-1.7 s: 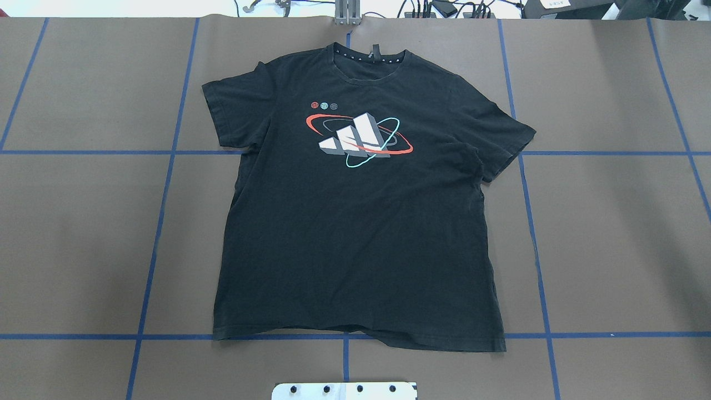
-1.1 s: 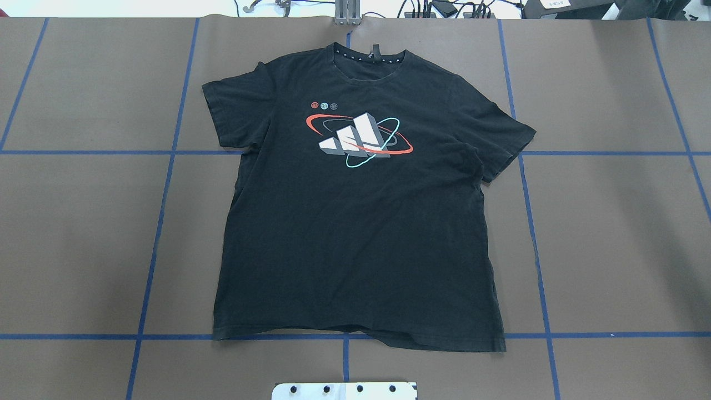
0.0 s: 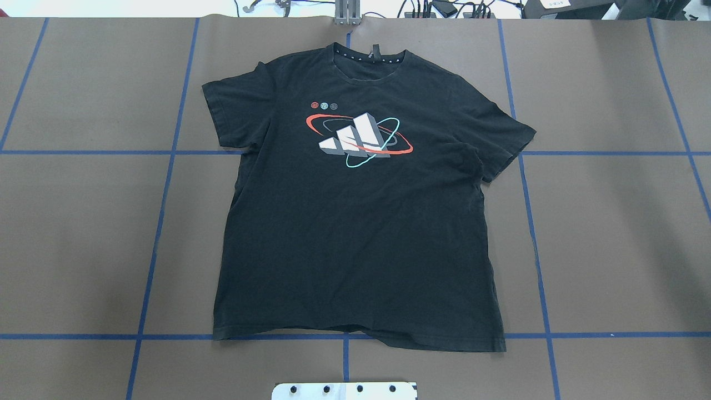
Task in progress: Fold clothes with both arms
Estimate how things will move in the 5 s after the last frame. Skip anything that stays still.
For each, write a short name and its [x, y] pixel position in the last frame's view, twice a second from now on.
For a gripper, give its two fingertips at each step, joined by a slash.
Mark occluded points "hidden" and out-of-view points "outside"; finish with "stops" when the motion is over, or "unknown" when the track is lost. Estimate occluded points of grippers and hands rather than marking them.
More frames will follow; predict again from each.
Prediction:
robot's right gripper: outside [664, 137]/[700, 139] [576, 109]/[609, 123] [535, 126]/[563, 137] [520, 129]/[546, 136] [523, 131]/[539, 135] [532, 130]/[532, 131] [518, 98]/[519, 98] [440, 89]/[440, 89] [407, 100]/[408, 100] [400, 108]/[408, 110]

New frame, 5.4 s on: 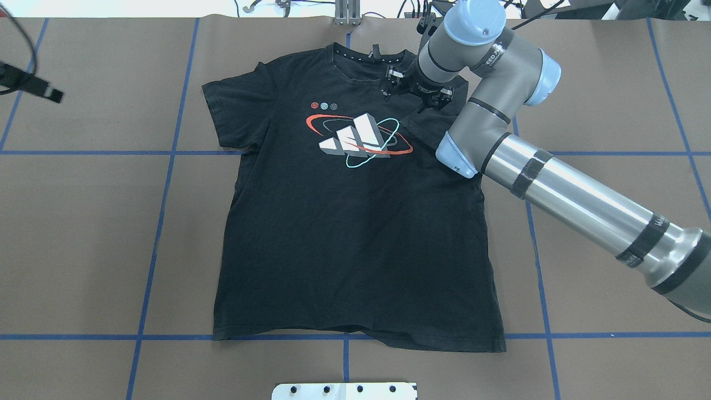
robot's left gripper: [23, 86]/[59, 99] [134, 74]/[166, 85] [170, 66]/[197, 80] [186, 70]/[207, 82] [198, 82]/[213, 90] [199, 86]/[213, 94] [203, 88]/[211, 92] [218, 75]/[218, 75] [245, 70]/[245, 70] [297, 93]/[297, 93] [303, 88]/[306, 89]
robot's right gripper: [389, 102]/[416, 111] [412, 119]/[447, 132] [432, 131]/[467, 143] [440, 139]/[476, 151] [441, 141]/[476, 152] [442, 141]/[477, 152] [450, 147]/[486, 159] [457, 151]/[493, 163] stops

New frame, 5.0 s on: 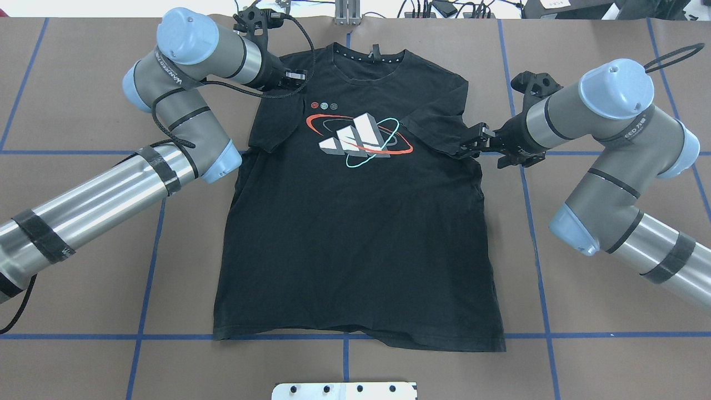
black printed T-shirt: [360, 203] [360, 203] [360, 203] [360, 203] [360, 203] [360, 203] [360, 203] [362, 208] [365, 213] [369, 216] [373, 219]
robot's left gripper: [303, 89]/[306, 89] [289, 87]/[319, 85] [255, 112]/[288, 110] [253, 119]/[286, 117] [254, 120]/[287, 118] [254, 120]/[287, 117] [253, 120]/[286, 118] [244, 127]/[277, 124] [200, 191]/[231, 179] [212, 276]/[246, 255] [212, 333]/[247, 314]
robot's right gripper: [460, 152]/[496, 164] [459, 155]/[494, 173] [465, 206]/[497, 233] [480, 263]/[509, 295] [481, 311]/[511, 342] [487, 331]/[514, 357] [493, 343]/[504, 353] [497, 352]/[498, 353] [517, 365]/[518, 366] [527, 372]/[529, 373] [528, 370]/[529, 371]

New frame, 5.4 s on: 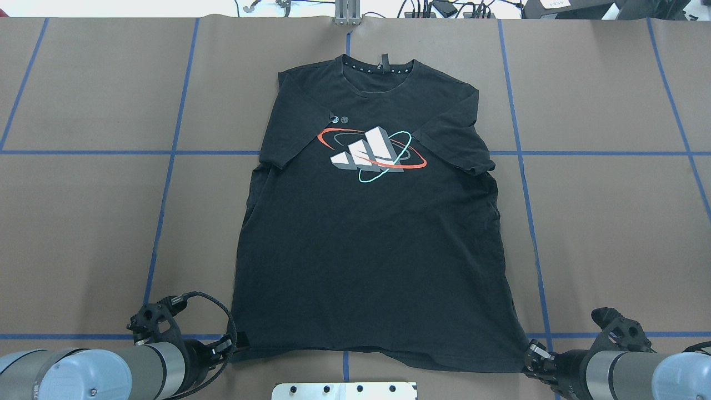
black printed T-shirt: [375, 221] [375, 221] [375, 221] [376, 223] [378, 231] [386, 247] [390, 249] [389, 227] [385, 197] [384, 186] [382, 177]
robot's left gripper: [215, 360]/[247, 342] [219, 368]/[244, 353] [228, 363]/[236, 359] [230, 359]/[230, 359] [223, 362]/[223, 362] [228, 369]/[228, 369] [237, 357]/[237, 357] [224, 295]/[224, 295] [221, 248]/[221, 248] [233, 197]/[233, 197] [242, 148]/[242, 148]
robot's right gripper: [526, 369]/[527, 370] [527, 369]/[528, 370] [527, 369]/[529, 370] [527, 369]/[528, 370] [540, 373]/[541, 374] [577, 380]/[578, 381] [600, 368]/[601, 370] [576, 309]/[577, 310] [561, 228]/[562, 229] [548, 164]/[549, 166] [520, 126]/[521, 127]

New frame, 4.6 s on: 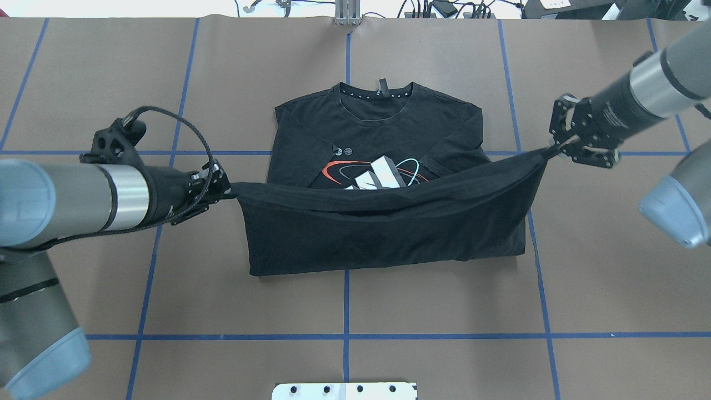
black printed T-shirt: [384, 184] [382, 177] [379, 170] stops
robot's left gripper: [234, 191]/[234, 191] [244, 142]/[244, 142] [245, 106]/[246, 106] [232, 90]/[255, 72] [230, 89]/[259, 67] [226, 92]/[255, 69] [225, 92]/[255, 69] [226, 92]/[255, 69] [226, 92]/[255, 69] [222, 94]/[252, 71] [219, 96]/[249, 73]
robot's right gripper: [545, 157]/[546, 158] [515, 123]/[516, 124] [496, 116]/[498, 117] [478, 95]/[493, 109] [481, 94]/[508, 127] [485, 165]/[511, 199] [488, 207]/[514, 236] [490, 219]/[514, 242] [494, 220]/[514, 238] [503, 224]/[504, 225] [513, 221]/[514, 221]

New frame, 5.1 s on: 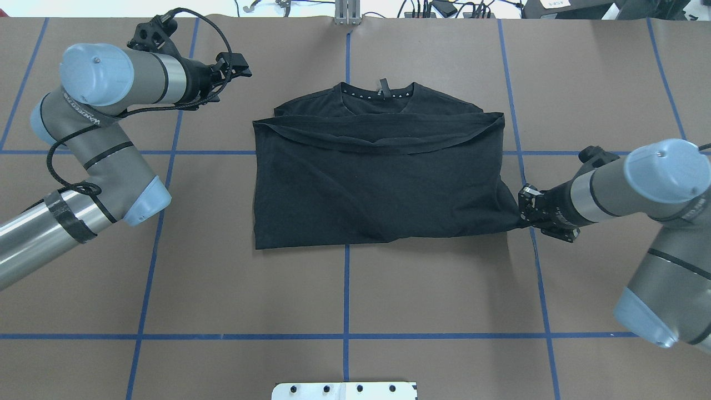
black printed T-shirt: [381, 169] [394, 193] [408, 240] [411, 251] [411, 251] [411, 251] [411, 251] [411, 251] [408, 247] [394, 229] [380, 206]
robot's left gripper: [219, 96]/[249, 73] [223, 97]/[252, 73] [230, 123]/[260, 98] [250, 183]/[284, 162] [250, 225]/[284, 209] [250, 231]/[280, 217] [250, 235]/[277, 223] [250, 238]/[275, 226] [266, 225]/[267, 225] [264, 143]/[265, 142] [299, 72]/[300, 71]
robot's right gripper: [520, 223]/[520, 224] [525, 272]/[526, 273] [495, 380]/[497, 382] [482, 379]/outside [481, 281]/[518, 327] [476, 228]/[508, 270] [477, 224]/[509, 265] [477, 224]/[508, 265] [477, 223]/[509, 264] [480, 218]/[511, 259] [484, 210]/[514, 252]

